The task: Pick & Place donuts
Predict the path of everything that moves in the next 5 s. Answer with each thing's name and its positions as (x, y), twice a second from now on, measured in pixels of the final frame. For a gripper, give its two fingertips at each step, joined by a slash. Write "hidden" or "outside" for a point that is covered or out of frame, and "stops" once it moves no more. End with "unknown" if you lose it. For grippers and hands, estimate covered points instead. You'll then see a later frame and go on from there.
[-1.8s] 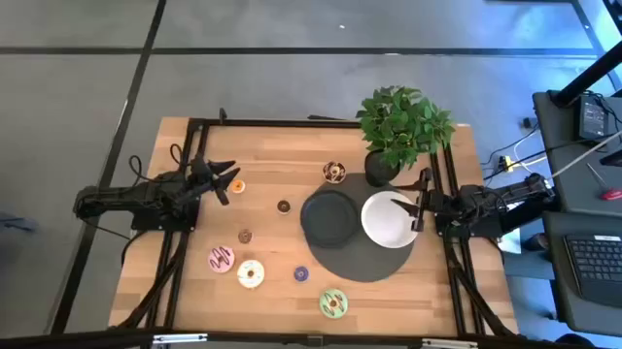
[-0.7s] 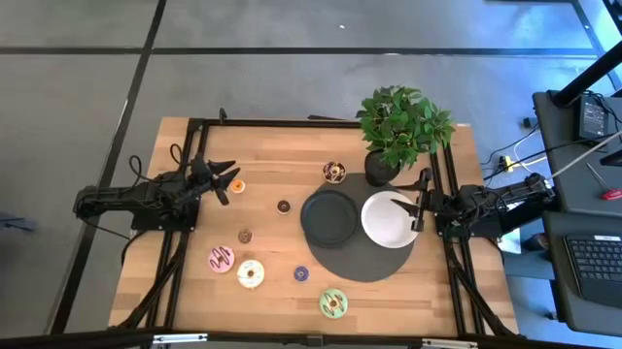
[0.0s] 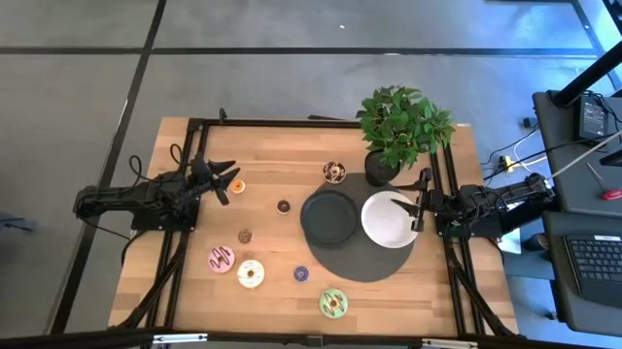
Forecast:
robot's left gripper: (236, 163)/(240, 169) (236, 163)/(240, 169) (236, 163)/(240, 169) (236, 163)/(240, 169) (236, 164)/(240, 170) (239, 168)/(243, 175) (238, 166)/(242, 174) (244, 172)/(246, 182) (258, 176)/(261, 185) (306, 170)/(309, 181) (338, 174)/(341, 185)

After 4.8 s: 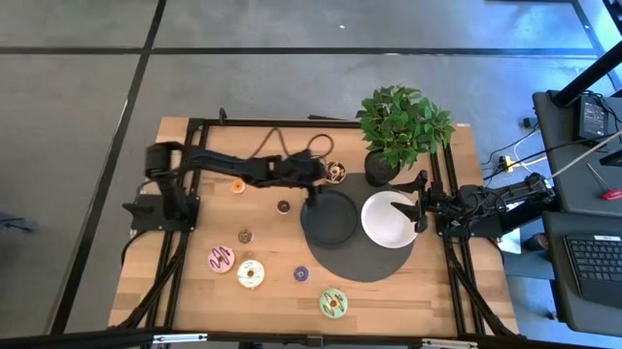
large chocolate drizzled donut: (334, 172) (334, 172) (334, 172) (334, 172) (334, 171) (335, 172) (342, 178) (335, 192) (331, 200) stops
robot's left gripper: (330, 175)/(333, 186) (340, 171)/(343, 181) (337, 170)/(340, 178) (337, 173)/(340, 181) (336, 172)/(338, 179) (337, 173)/(337, 174) (344, 196)/(344, 196) (334, 216)/(334, 217) (331, 205)/(331, 205) stops

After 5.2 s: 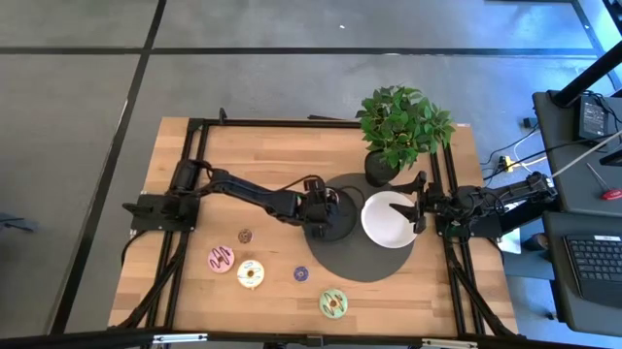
small dark brown donut: hidden hidden hidden (283, 207) (283, 207) (283, 207) (283, 207) (289, 210) (309, 208) (312, 199) (312, 197)
robot's left gripper: (327, 199)/(328, 208) (305, 197)/(307, 206) (289, 198)/(292, 208) (280, 202)/(283, 210) (279, 196)/(282, 201) (282, 200)/(284, 204) (283, 205)/(284, 207) (288, 208)/(288, 208) (310, 204)/(311, 204) (309, 192)/(309, 192) (311, 191)/(311, 191)
robot's right gripper: (389, 204)/(390, 188) (389, 204)/(390, 188) (389, 205)/(390, 189) (389, 205)/(390, 189) (389, 205)/(390, 188) (389, 205)/(390, 188) (389, 205)/(390, 188) (389, 205)/(390, 188) (393, 214)/(391, 195) (365, 218)/(365, 199) (319, 211)/(323, 196)

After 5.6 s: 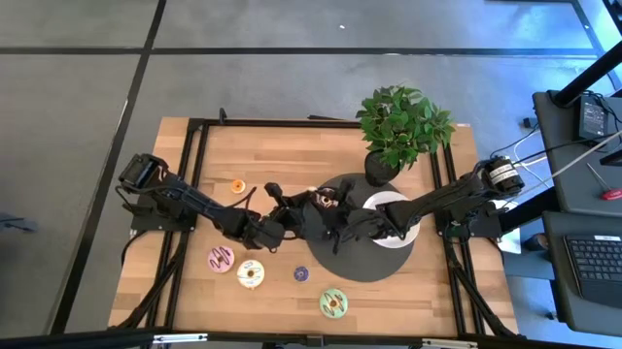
small dark brown donut: (312, 194) (313, 195) (313, 195) (316, 192) (349, 211) (381, 216) (388, 215) stops
robot's left gripper: (309, 193)/(309, 193) (310, 194)/(310, 194) (310, 193)/(311, 195) (303, 192)/(306, 198) (301, 194)/(304, 202) (302, 192)/(305, 199) (305, 195)/(307, 203) (305, 195)/(307, 203) (298, 193)/(301, 200) (254, 175)/(262, 181) (235, 175)/(243, 179)
robot's right gripper: (312, 201)/(316, 191) (313, 198)/(315, 192) (314, 195)/(314, 195) (319, 192)/(319, 191) (355, 212)/(355, 212) (385, 214)/(385, 214) (391, 214)/(391, 213) (391, 214)/(392, 213) (389, 208)/(393, 204) stops

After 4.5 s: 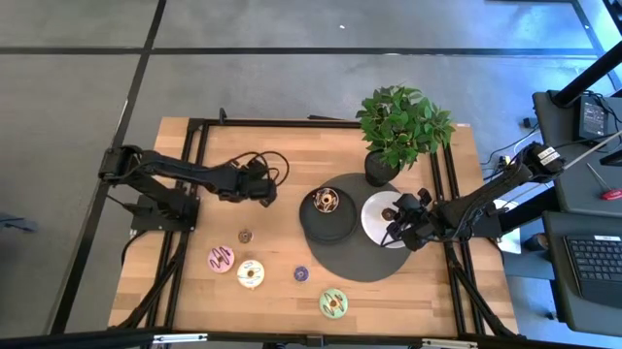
small orange donut: hidden hidden hidden hidden hidden (288, 181) (298, 180) (303, 181) stops
robot's left gripper: (254, 175)/(262, 181) (235, 175)/(243, 179) (230, 182)/(237, 184) (235, 185)/(239, 186) (248, 183)/(249, 183) (303, 182)/(303, 182) stops
robot's right gripper: (388, 208)/(393, 203) (388, 209)/(393, 204) (388, 209)/(392, 204) (388, 209)/(392, 204) (377, 211)/(381, 205) (352, 215)/(354, 206) (331, 223)/(335, 204) (307, 209)/(313, 192) (302, 200)/(308, 188) (303, 195)/(308, 183) (305, 191)/(311, 181)

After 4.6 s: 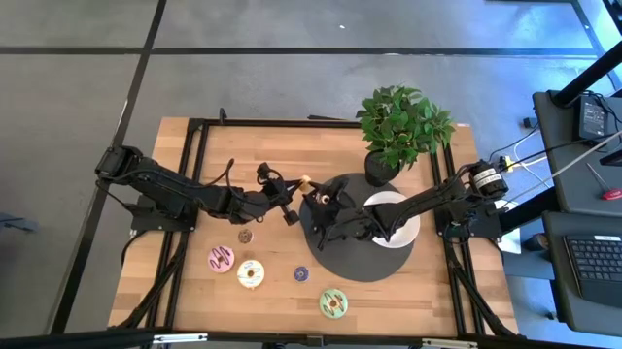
small orange donut: (304, 183) (304, 183) (304, 183) (304, 183) (304, 183) (312, 188) (322, 205) (331, 229) stops
robot's right gripper: (304, 193)/(309, 182) (306, 190)/(310, 182) (307, 189)/(309, 185) (307, 188)/(309, 186) (307, 188)/(309, 185) (311, 188)/(312, 185) (319, 211)/(319, 211) (338, 239)/(338, 231) (336, 241)/(336, 227) (332, 236)/(332, 226) (333, 232)/(333, 228)

